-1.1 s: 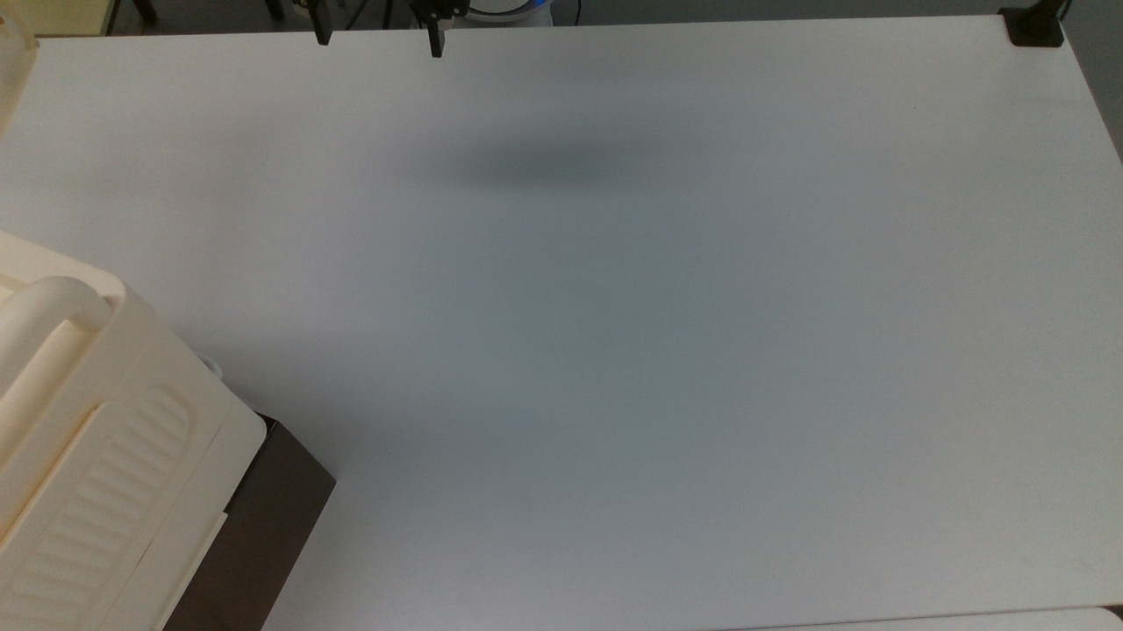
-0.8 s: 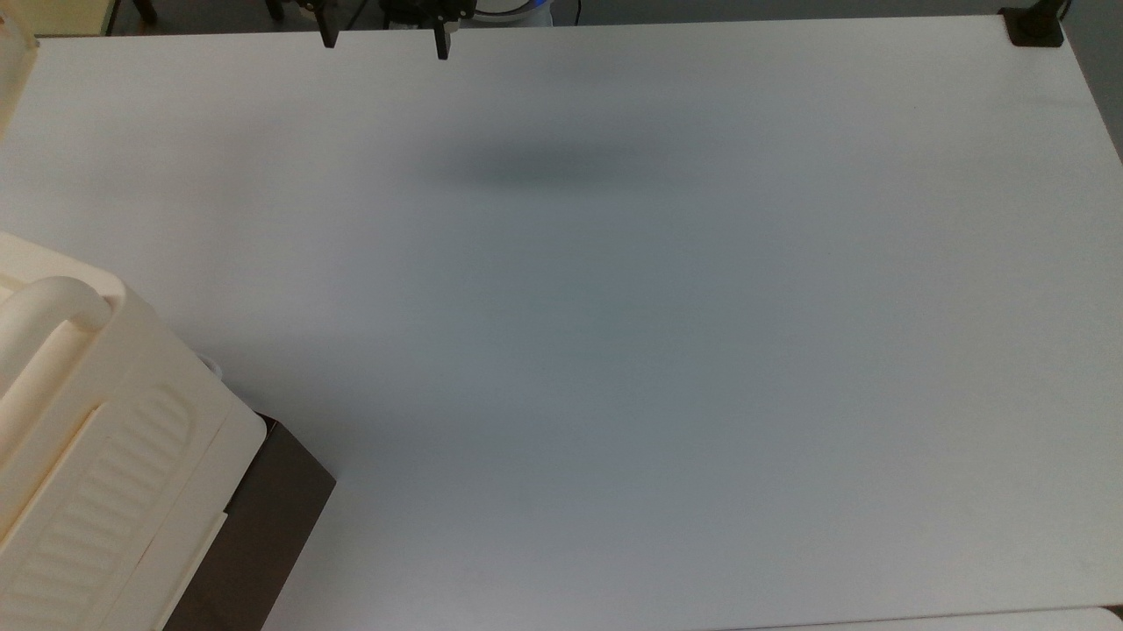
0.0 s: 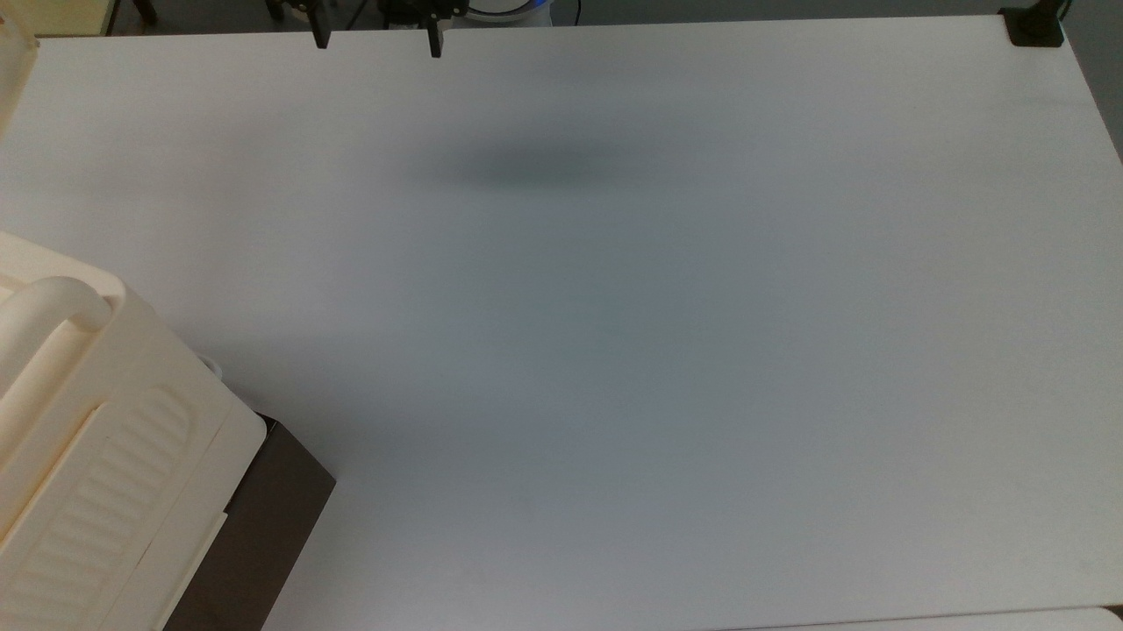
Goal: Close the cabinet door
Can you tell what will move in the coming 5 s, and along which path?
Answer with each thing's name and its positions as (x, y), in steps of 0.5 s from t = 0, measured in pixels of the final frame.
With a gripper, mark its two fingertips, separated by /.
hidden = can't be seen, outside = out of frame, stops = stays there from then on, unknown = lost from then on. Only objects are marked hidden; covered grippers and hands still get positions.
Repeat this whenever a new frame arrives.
cream plastic cabinet door: (11, 63) (11, 63) (11, 63) (11, 63) (11, 63) (11, 63) (11, 63) (26, 72) (56, 93) (94, 201) hidden
gripper: (332, 54)/(433, 60) (240, 29)/(340, 33) (157, 23)/(169, 25) outside outside outside outside outside outside (56, 173)/(56, 173) (58, 273)/(58, 273)

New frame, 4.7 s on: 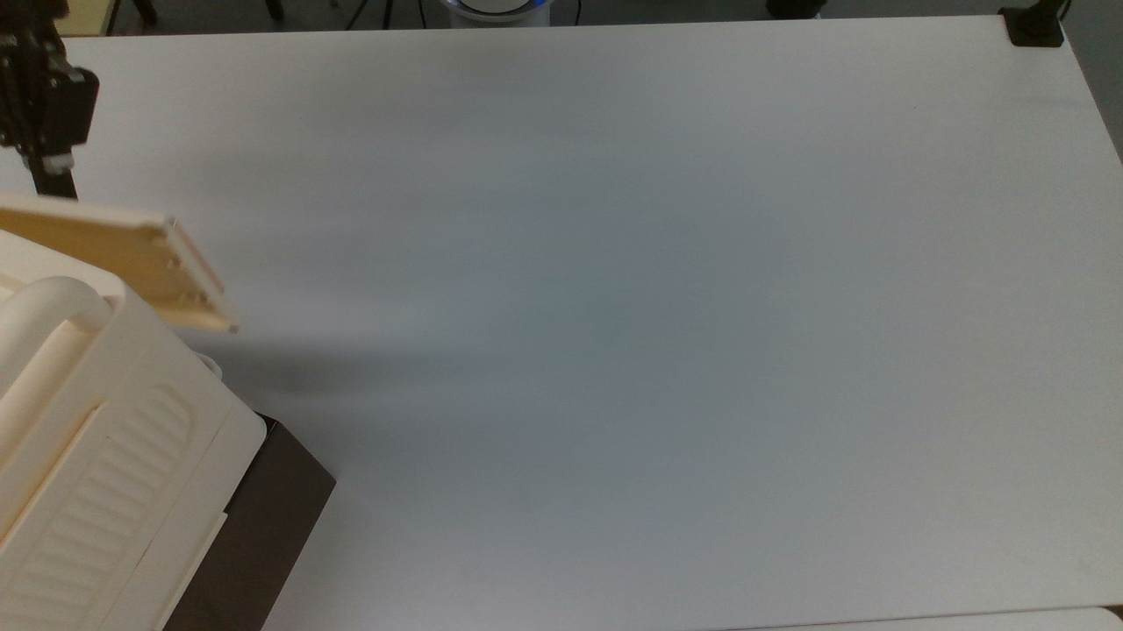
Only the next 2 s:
gripper: (67, 215)/(68, 215) (51, 272)/(52, 272) (149, 218)/(150, 219) (277, 71)/(325, 67) (358, 24)/(456, 24)

